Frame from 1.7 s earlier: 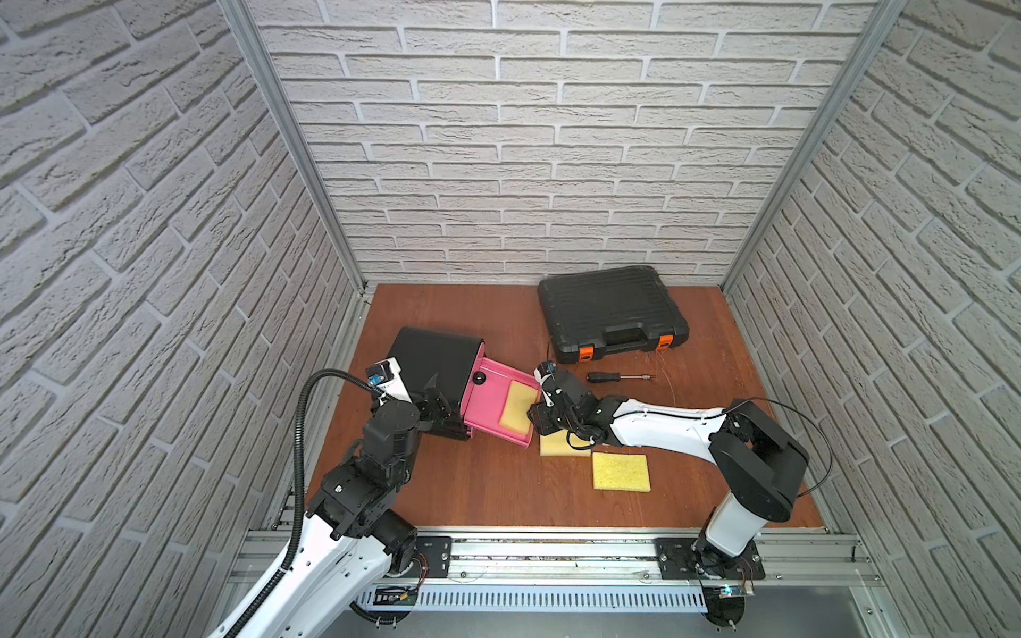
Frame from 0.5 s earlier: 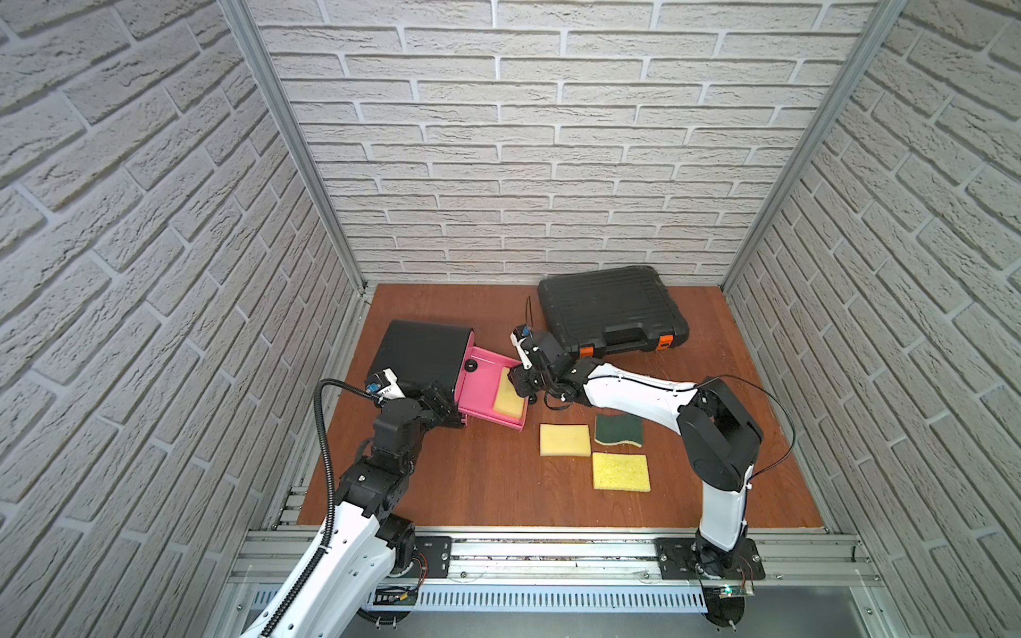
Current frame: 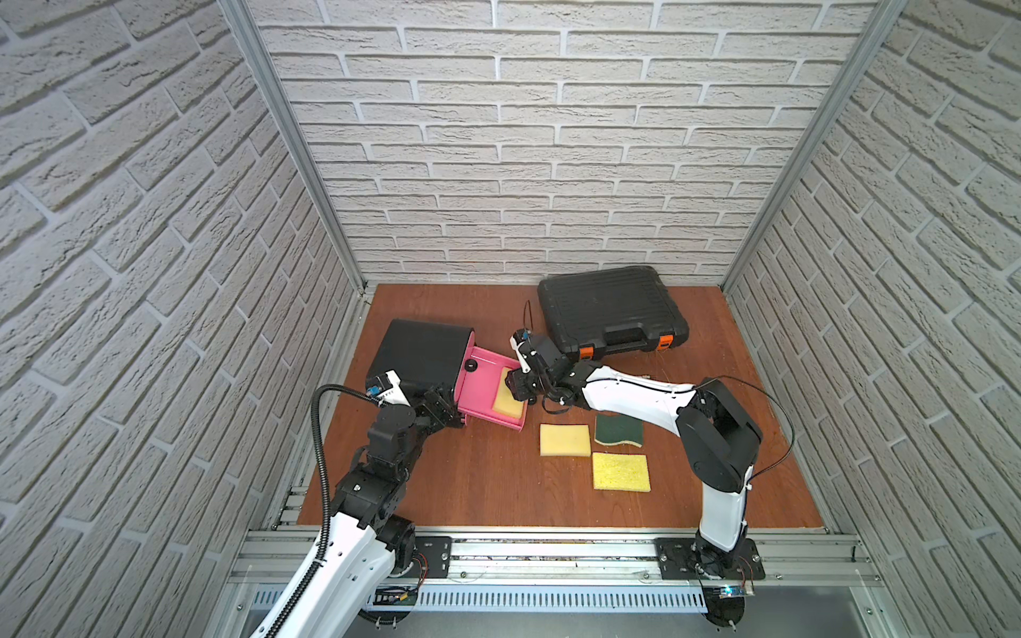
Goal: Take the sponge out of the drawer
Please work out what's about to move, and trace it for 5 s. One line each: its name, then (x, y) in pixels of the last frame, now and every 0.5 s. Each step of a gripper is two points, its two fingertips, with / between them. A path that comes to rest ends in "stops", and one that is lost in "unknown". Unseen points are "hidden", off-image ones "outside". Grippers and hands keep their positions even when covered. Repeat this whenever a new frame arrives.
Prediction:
yellow sponge: (509, 394) (509, 394) (509, 392) (509, 391) (504, 383) (508, 382) (523, 394) (541, 409) (547, 419) stops
robot's left gripper: (417, 400)/(445, 385) (428, 399)/(460, 387) (427, 397)/(459, 386) (425, 397)/(458, 386) (429, 393)/(463, 383) (449, 389)/(481, 381) (475, 388)/(501, 383) (502, 381)/(518, 377) (518, 387)/(534, 384) (527, 395)/(541, 391) (538, 396)/(547, 395)
robot's right gripper: (506, 382)/(523, 376) (496, 387)/(515, 381) (494, 384)/(514, 379) (500, 380)/(500, 380) (495, 386)/(495, 386) (502, 382)/(502, 381) (518, 392)/(518, 391) (539, 412)/(539, 411) (546, 425)/(546, 424) stops

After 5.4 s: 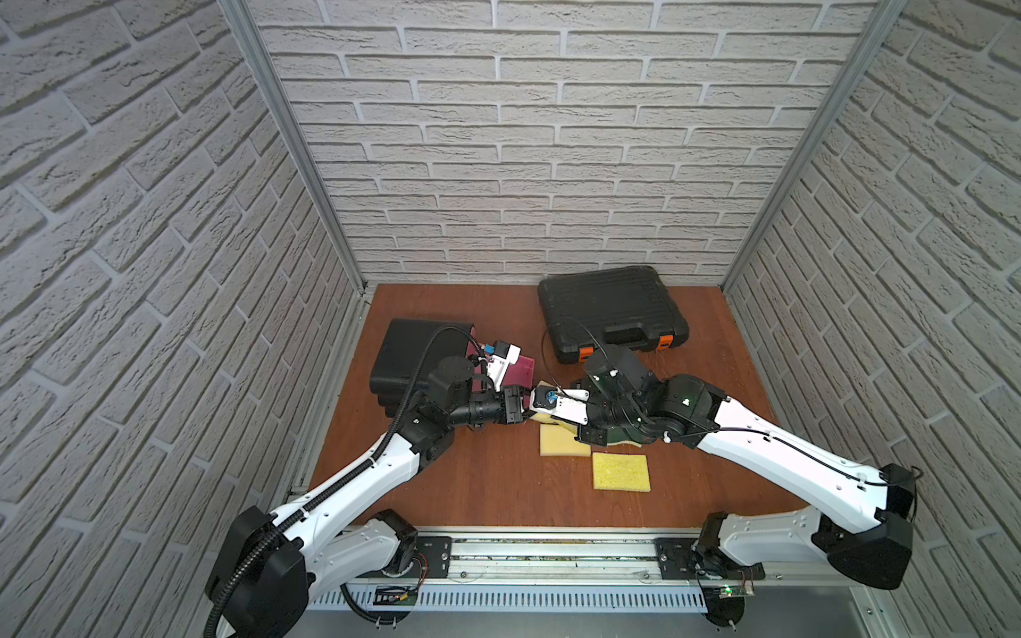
yellow sponge: (552, 410) (550, 400) (547, 419) (556, 443) (558, 465) (558, 474) stops
robot's left gripper: (546, 400)/(551, 400) (547, 395)/(548, 395) (529, 408)/(531, 408) (540, 437)/(541, 437) (543, 460)/(545, 460) (544, 467)/(546, 467) (543, 472)/(545, 471) (545, 474)/(553, 473) (544, 473)/(556, 471) (537, 470)/(562, 466) (532, 471)/(564, 468)
robot's right gripper: (553, 417)/(553, 416) (552, 414)/(554, 404) (561, 390)/(585, 361) (554, 377)/(595, 359) (568, 370)/(610, 362) (570, 371)/(612, 364) (574, 377)/(616, 371) stops

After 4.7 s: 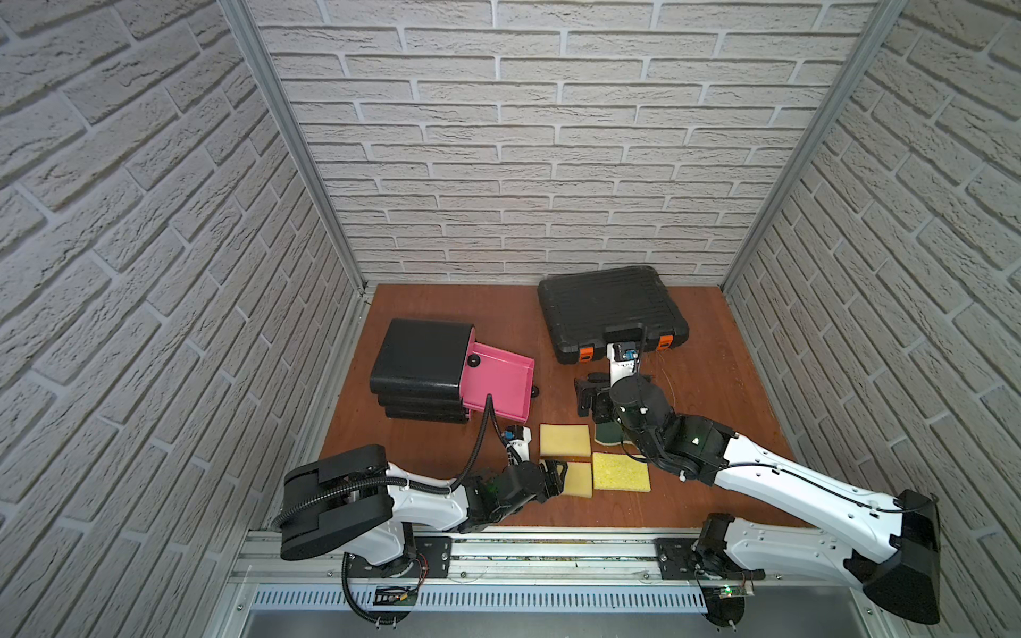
robot's left gripper: (537, 470)/(566, 466) (530, 471)/(566, 469) (536, 458)/(577, 466) (473, 410)/(519, 415) (382, 382)/(430, 368) (366, 374)/(405, 350) (370, 369)/(402, 345) (376, 361)/(406, 340) stops
robot's right gripper: (577, 380)/(619, 375) (577, 380)/(619, 374) (577, 380)/(620, 374) (576, 380)/(617, 378) (553, 384)/(590, 380) (537, 386)/(571, 380) (523, 387)/(551, 380) (508, 384)/(532, 377) (511, 388)/(533, 380) (521, 381)/(550, 373) (510, 382)/(535, 375)

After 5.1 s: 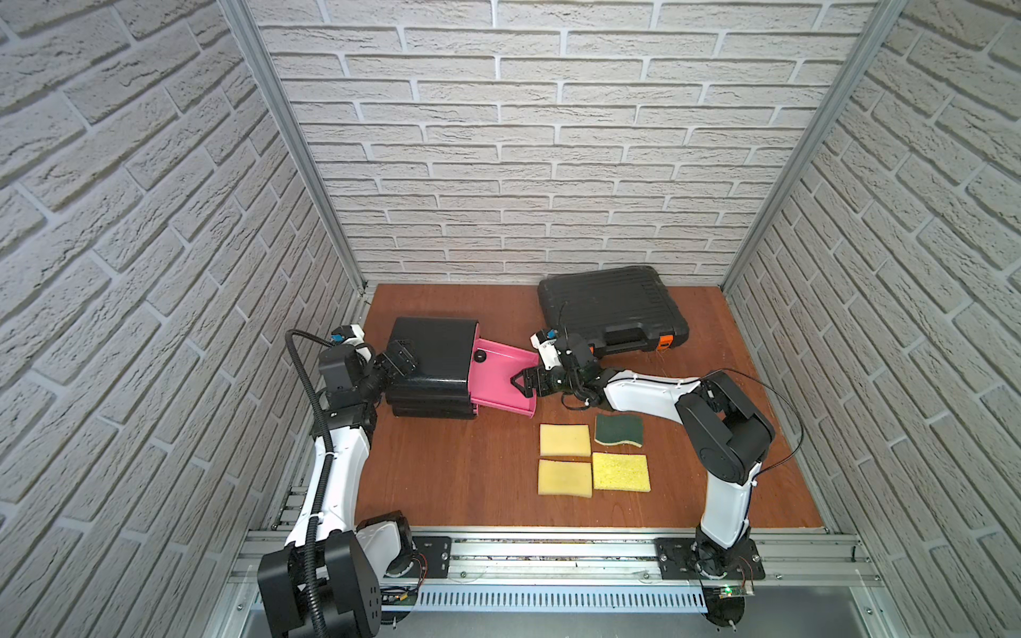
pink drawer with black knob: (504, 376) (504, 376) (504, 369) (507, 368) (507, 368) (507, 367) (503, 363) (496, 364) (490, 367) (487, 367) (480, 368)
robot's right gripper: (510, 381)/(534, 374) (510, 380)/(534, 374) (494, 382)/(517, 372) (516, 375)/(541, 366) (530, 389)/(549, 383) (537, 383)/(538, 383) (539, 378)/(540, 378) (529, 374)/(530, 374) (503, 389)/(523, 380) (529, 378)/(561, 367) (515, 396)/(544, 383)

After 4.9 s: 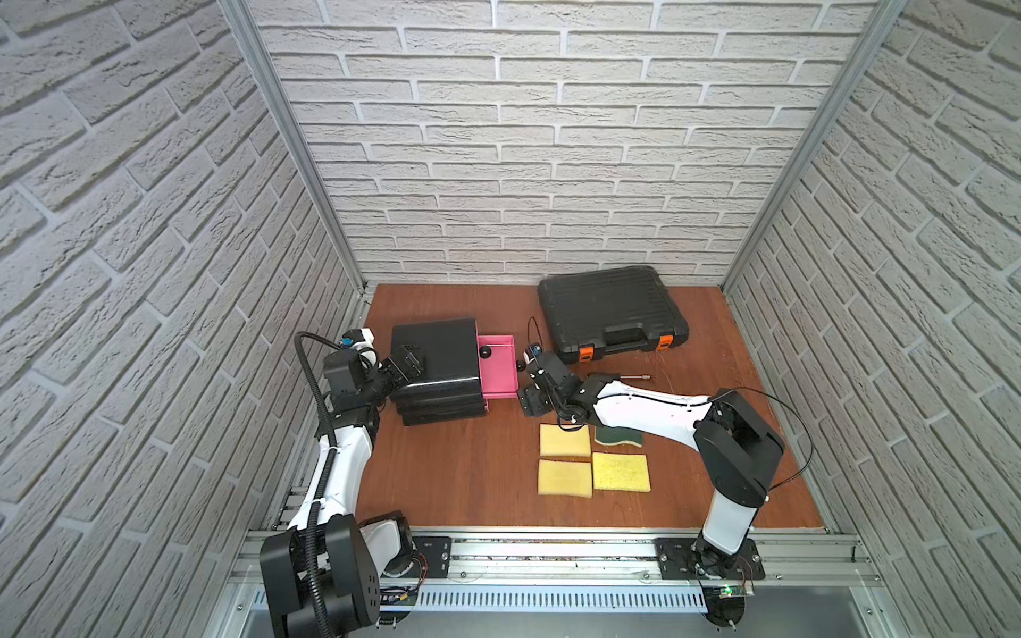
pink drawer with black knob: (485, 368) (459, 368) stops
pink drawer with black knob: hidden (456, 381) (456, 381) (456, 381) (456, 381) (456, 381) (456, 381) (456, 381) (456, 381) (475, 380) (488, 378)
robot's right gripper: (520, 396)/(549, 383) (490, 398)/(517, 384) (484, 404)/(509, 390) (504, 392)/(529, 381) (499, 386)/(515, 385) (493, 378)/(504, 381) (489, 375)/(497, 379) (487, 376)/(492, 379) (487, 376)/(491, 379) (507, 376)/(513, 378) (528, 375)/(530, 376)

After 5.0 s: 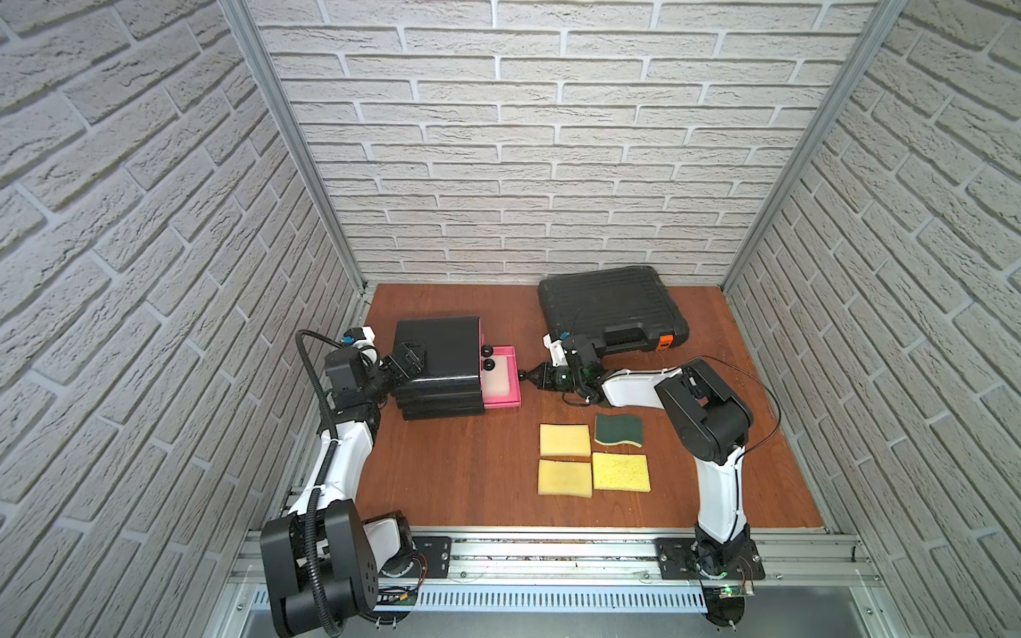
robot's right gripper: (528, 375)/(530, 376) (543, 381)/(545, 382) (528, 379)/(543, 379) (509, 383)/(524, 379) (519, 388)/(530, 385) (516, 396)/(522, 395) (520, 395)/(528, 392) (514, 381)/(529, 377) (508, 389)/(522, 384) (513, 394)/(519, 392) (523, 387)/(525, 386)

